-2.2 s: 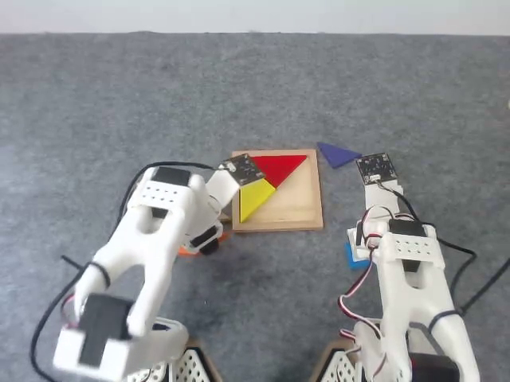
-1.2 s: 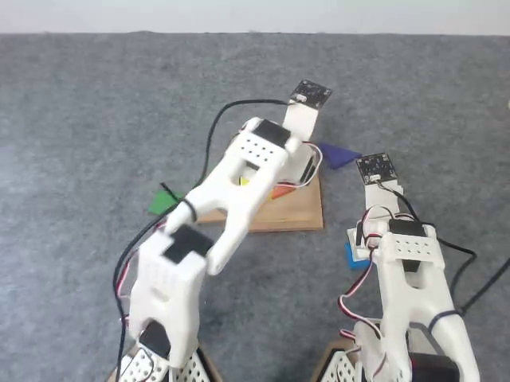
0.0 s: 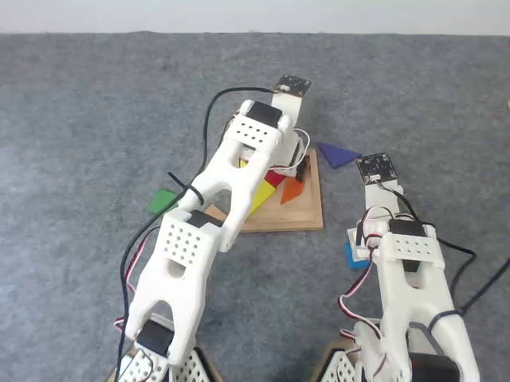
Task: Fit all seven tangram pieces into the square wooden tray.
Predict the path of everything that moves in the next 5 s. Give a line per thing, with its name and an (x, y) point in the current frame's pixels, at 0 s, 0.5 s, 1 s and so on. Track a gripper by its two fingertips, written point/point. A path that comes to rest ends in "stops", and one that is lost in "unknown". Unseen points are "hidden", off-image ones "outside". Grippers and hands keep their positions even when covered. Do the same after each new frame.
orange parallelogram: (295, 184) (295, 184) (295, 184) (295, 184) (301, 183) (305, 183) (308, 181) stops
square wooden tray: (277, 190) (277, 190) (277, 190) (277, 190) (278, 190) (279, 190) (282, 190) (286, 188) stops
left gripper: (300, 181)/(284, 173) (287, 173)/(275, 167) (273, 189)/(264, 181) (276, 187)/(266, 180) (288, 197)/(278, 189) (291, 199)/(281, 191) (293, 191)/(283, 183) (301, 182)/(291, 175) (257, 159)/(247, 154) (225, 167)/(212, 159) (223, 202)/(207, 187)

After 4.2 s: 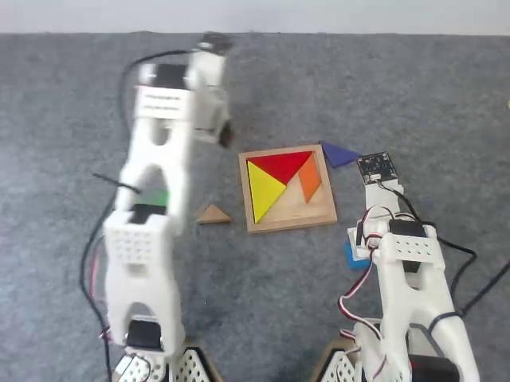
small tan triangle: (214, 215) (214, 215) (214, 215) (214, 215) (218, 215) hidden hidden (293, 182) stops
left gripper: (226, 146)/(214, 142) (224, 181)/(210, 170) (222, 216)/(205, 198) (222, 236)/(205, 212) (221, 230)/(209, 209) (237, 204)/(226, 188) (287, 188)/(273, 178) (303, 184)/(284, 178) (314, 189)/(296, 182) (318, 189)/(302, 181) (243, 171)/(226, 164)

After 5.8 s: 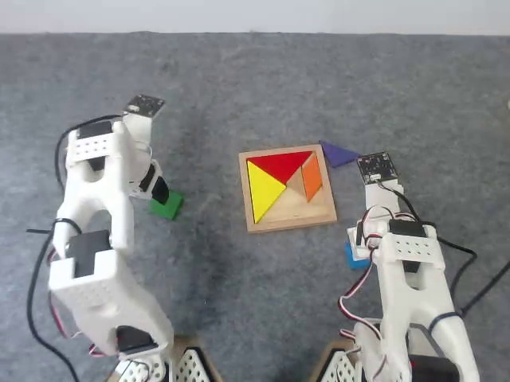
green square: (166, 204) (166, 204) (166, 198) (171, 201) (179, 211) (187, 221) (190, 222) (190, 223) (190, 224) (201, 222) (244, 212)
left gripper: (164, 203)/(147, 190) (177, 214)/(152, 195) (174, 205)/(156, 190) (177, 204)/(161, 192) (191, 218)/(170, 201) (205, 232)/(178, 211) (203, 222)/(183, 207) (203, 223)/(184, 208) (204, 231)/(182, 211) (216, 234)/(191, 212) (268, 220)/(244, 201)

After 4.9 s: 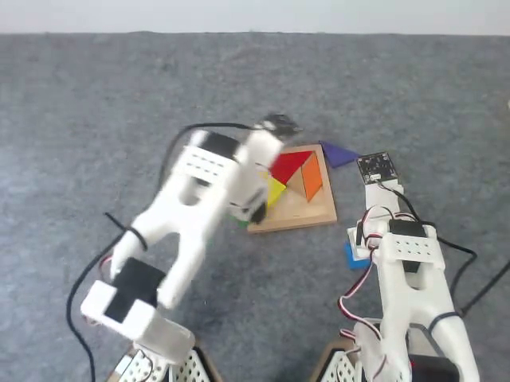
green square: (244, 212) hidden hidden (290, 204) (288, 202) stops
left gripper: (258, 222)/(234, 203) (306, 213)/(282, 194) (305, 213)/(281, 194) (304, 213)/(280, 194) (298, 206)/(280, 191) (292, 190)/(276, 178) (238, 183)/(222, 182) (237, 181)/(221, 180) (241, 182)/(225, 181) stops
right gripper: (373, 236)/(384, 236) (373, 236)/(384, 236) (373, 236)/(384, 236) (373, 236)/(384, 236) (373, 236)/(384, 236) (374, 236)/(385, 236) (357, 209)/(369, 207) (338, 195)/(349, 191) (324, 187)/(335, 183) (331, 191)/(342, 186) (349, 199)/(360, 195)

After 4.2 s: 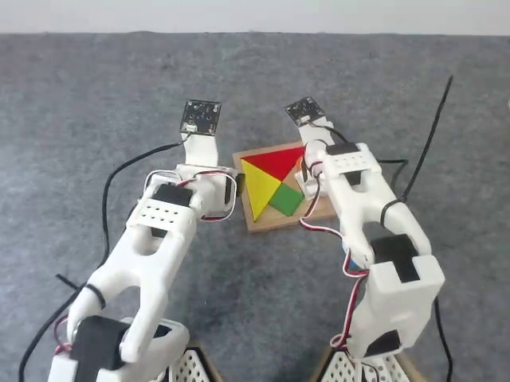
right gripper: (320, 185)/(331, 181) (338, 194)/(350, 190) (356, 203)/(368, 198) (375, 212)/(386, 206) (356, 250)/(372, 237) (350, 270)/(367, 250) (349, 264)/(364, 248) (326, 247)/(338, 235) (332, 253)/(346, 240) (345, 263)/(360, 248) (345, 266)/(361, 249)

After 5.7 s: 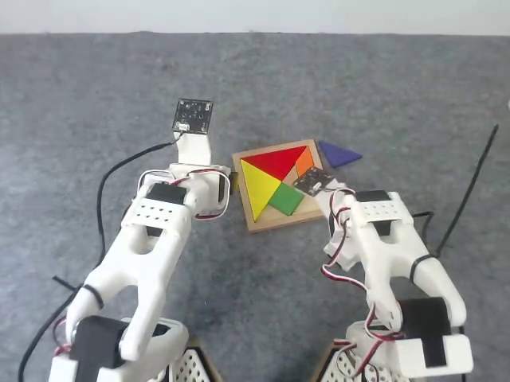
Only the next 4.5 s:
small blue triangle: hidden hidden hidden (358, 253) hidden (358, 250) hidden hidden hidden (359, 243)
right gripper: (347, 262)/(361, 247) (349, 265)/(363, 249) (352, 262)/(366, 247) (342, 251)/(357, 237) (347, 260)/(363, 244) (350, 258)/(365, 242) (350, 257)/(365, 241) (350, 257)/(366, 240) (351, 255)/(366, 239) (350, 247)/(364, 234)

